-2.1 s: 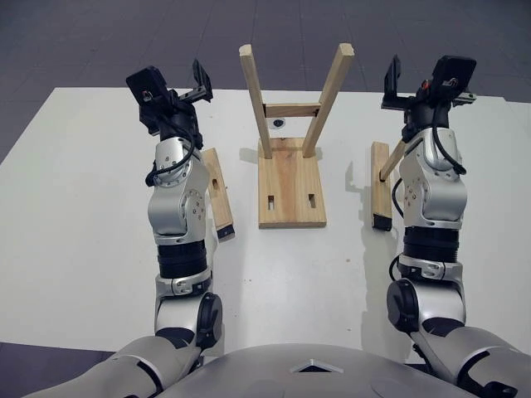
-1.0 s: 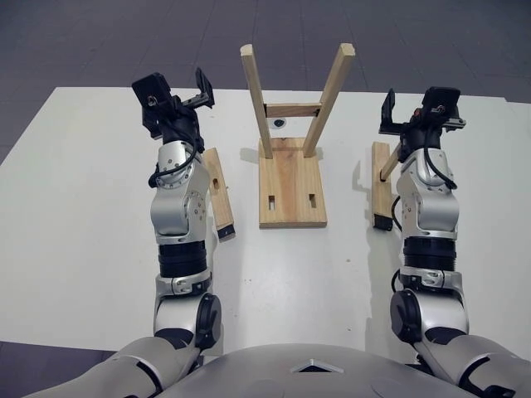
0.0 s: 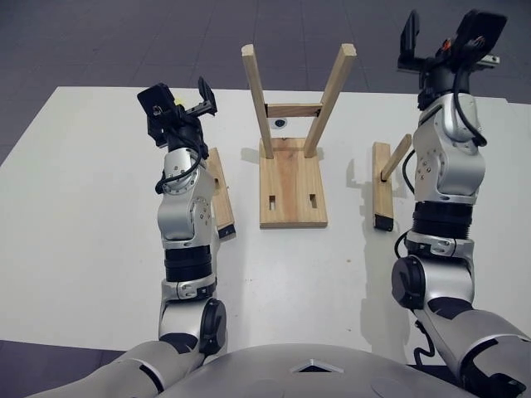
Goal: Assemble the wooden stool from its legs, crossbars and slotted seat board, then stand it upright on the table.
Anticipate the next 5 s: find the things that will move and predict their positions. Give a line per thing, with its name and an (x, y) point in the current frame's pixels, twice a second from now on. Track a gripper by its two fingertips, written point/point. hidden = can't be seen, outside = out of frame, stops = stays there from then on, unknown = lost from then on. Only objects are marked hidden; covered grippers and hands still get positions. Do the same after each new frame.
wooden leg with crossbar: (386, 179) (386, 179) (386, 179) (386, 179) (400, 158) (414, 138) (428, 117) (422, 9) (346, 10) (333, 21) (345, 29)
left gripper: (152, 96)/(201, 76) (149, 101)/(199, 82) (146, 107)/(196, 88) (144, 112)/(194, 94) (151, 115)/(200, 98) (158, 118)/(205, 103) (166, 121)/(211, 108) (150, 0)/(198, 0) (254, 0)/(300, 0) (249, 0)/(291, 0) (249, 0)/(282, 0)
right gripper: (414, 10)/(488, 17) (399, 64)/(468, 68) (384, 118)/(448, 119) (369, 172)/(428, 170) (381, 164)/(428, 164) (392, 157)/(429, 157) (403, 149)/(429, 151) (406, 0)/(443, 0) (322, 20)/(362, 12) (312, 55)/(348, 34) (311, 66)/(346, 45)

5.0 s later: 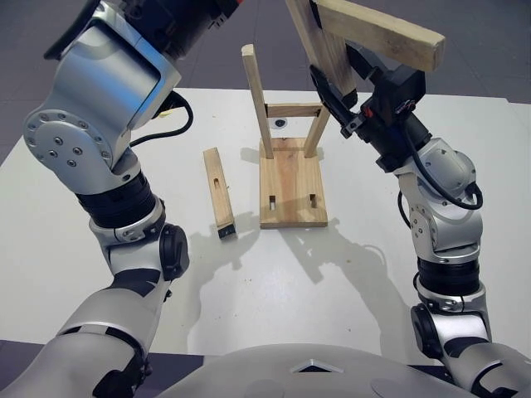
wooden leg with crossbar: (345, 29) (340, 41) (327, 55) (283, 81) (248, 104) (250, 119) (247, 136) (245, 137) (243, 139) (242, 143) (242, 146)
left gripper: (249, 0)/(282, 0) (242, 0)/(272, 0) (232, 5)/(259, 5) (210, 33)/(234, 31) (193, 57)/(215, 55) (198, 73)/(218, 70) (202, 95)/(222, 92) (202, 93)/(222, 92) (201, 96)/(221, 95) (200, 102)/(220, 100) (199, 105)/(219, 103)
right gripper: (311, 66)/(346, 45) (305, 79)/(344, 55) (304, 102)/(345, 75) (328, 164)/(361, 133) (341, 215)/(368, 180) (320, 215)/(345, 183) (332, 195)/(366, 170) (322, 211)/(355, 186) (313, 228)/(342, 199) (309, 228)/(337, 198) (307, 222)/(335, 193)

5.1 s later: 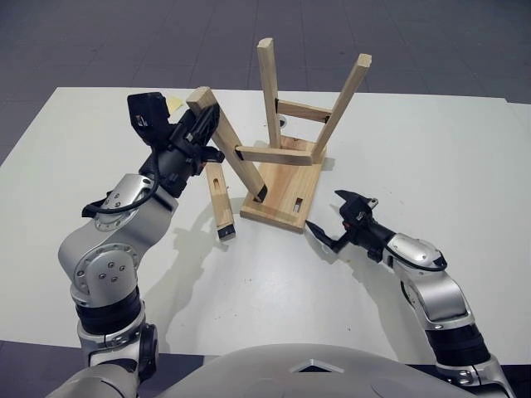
wooden stool seat with two fixed legs: (295, 148) (295, 148) (294, 138) (293, 138) (293, 138) (293, 138) (294, 138) (295, 139) (296, 140) (304, 134) (303, 135)
wooden leg with crossbar: (241, 146) (231, 131) (228, 131) (235, 139) (240, 144) (245, 149) (249, 149) (251, 150) (255, 151) (261, 145) (261, 145)
left gripper: (198, 105)/(218, 104) (182, 88)/(204, 86) (181, 90)/(202, 87) (190, 101)/(209, 98) (199, 107)/(218, 106) (207, 113)/(226, 113) (213, 113)/(233, 113) (215, 115)/(235, 115) (220, 117)/(240, 117) (228, 115)/(257, 111) (202, 79)/(246, 75)
right gripper: (306, 221)/(334, 192) (297, 235)/(323, 205) (295, 221)/(323, 193) (289, 219)/(317, 191) (289, 217)/(316, 188) (289, 215)/(318, 184) (293, 183)/(326, 157) (292, 177)/(326, 154) (293, 178)/(326, 156) (293, 172)/(325, 150) (291, 172)/(325, 149)

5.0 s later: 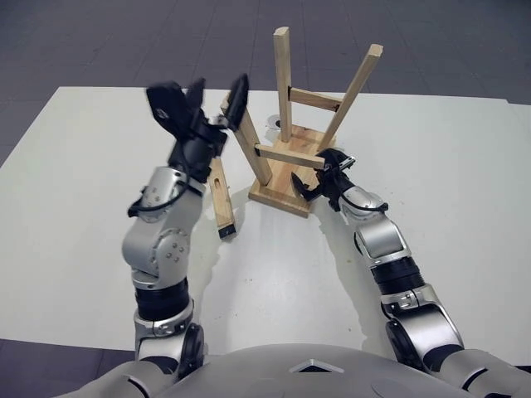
wooden leg with crossbar: (261, 145) (261, 145) (261, 145) (261, 145) (261, 145) (261, 145) (261, 145) (261, 145) (257, 141) (248, 133) (251, 133)
wooden leg with slot: (219, 193) (219, 194) (217, 195) (201, 191) (176, 139) (179, 9) (225, 14) (255, 17) (277, 19) (337, 13) (378, 56)
left gripper: (202, 79)/(246, 75) (157, 144)/(207, 143) (193, 198)/(228, 198) (188, 196)/(211, 195) (164, 145)/(191, 144) (166, 0)/(212, 2) (207, 0)/(251, 13) (234, 3)/(275, 23) (243, 5)/(286, 39) (100, 0)/(166, 0) (65, 43)/(116, 12)
right gripper: (291, 172)/(325, 149) (327, 166)/(371, 145) (343, 135)/(396, 119) (379, 65)/(449, 56) (395, 28)/(467, 26) (368, 0)/(431, 0) (340, 0)/(390, 0) (319, 0)/(355, 0) (328, 0)/(357, 0) (411, 0)/(440, 0) (421, 0)/(453, 0)

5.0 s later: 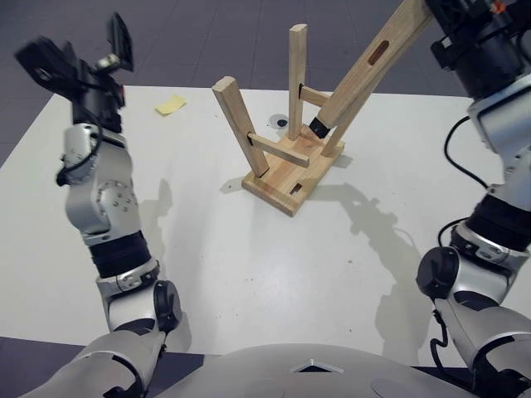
wooden leg with crossbar: (251, 133) (249, 133) (249, 133) (250, 133) (266, 139) (281, 146) (273, 145) (281, 149) (286, 150) stops
wooden leg with slot: (378, 56) (400, 53) (398, 61) (398, 60) (405, 52) (398, 85) (376, 133) (377, 138) (383, 144) stops
left gripper: (65, 43)/(116, 12) (112, 68)/(159, 42) (123, 75)/(171, 52) (133, 83)/(181, 61) (139, 87)/(187, 66) (155, 90)/(204, 69) (180, 95)/(230, 75) (190, 97)/(240, 79) (194, 98)/(244, 80) (199, 98)/(249, 81) (200, 97)/(251, 81)
right gripper: (421, 0)/(453, 0) (433, 0)/(463, 0) (426, 0)/(455, 0) (428, 0)/(457, 0) (445, 0)/(473, 0) (433, 34)/(459, 37) (402, 86)/(424, 95) (406, 94)/(427, 103) (416, 104)/(435, 114) stops

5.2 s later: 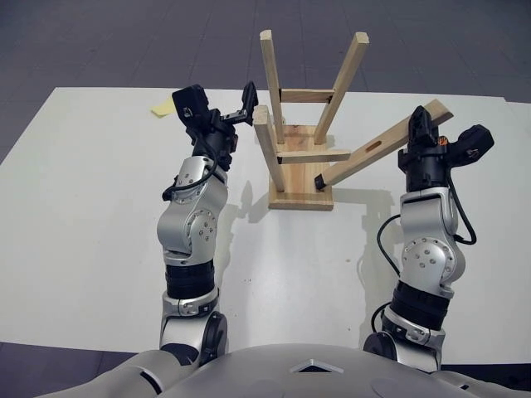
wooden stool seat with two fixed legs: (305, 132) (305, 132) (309, 131) (311, 131) (307, 132) (303, 130) (300, 127) (300, 126) (304, 125) (309, 121) (308, 121)
wooden leg with crossbar: (285, 151) (293, 153) (298, 152) (300, 151) (297, 152) (294, 150) (294, 146) (295, 145) (296, 144) (287, 134) (285, 134)
wooden leg with slot: (383, 145) (385, 140) (382, 139) (377, 141) (369, 140) (364, 137) (362, 132) (363, 131) (366, 133) (357, 136) (356, 136)
left gripper: (200, 97)/(251, 81) (202, 97)/(254, 82) (201, 89)/(255, 74) (198, 78)/(254, 63) (197, 68)/(255, 52) (187, 57)/(246, 40) (172, 48)/(230, 27) (102, 51)/(152, 21) (86, 53)/(134, 22) (134, 75)/(183, 55) (173, 85)/(229, 78)
right gripper: (419, 106)/(436, 118) (417, 100)/(435, 112) (405, 100)/(426, 112) (391, 104)/(415, 115) (378, 107)/(404, 116) (366, 124)/(395, 126) (356, 153)/(388, 145) (417, 4)/(463, 6) (376, 18)/(421, 24) (399, 15)/(444, 19) (451, 75)/(510, 80)

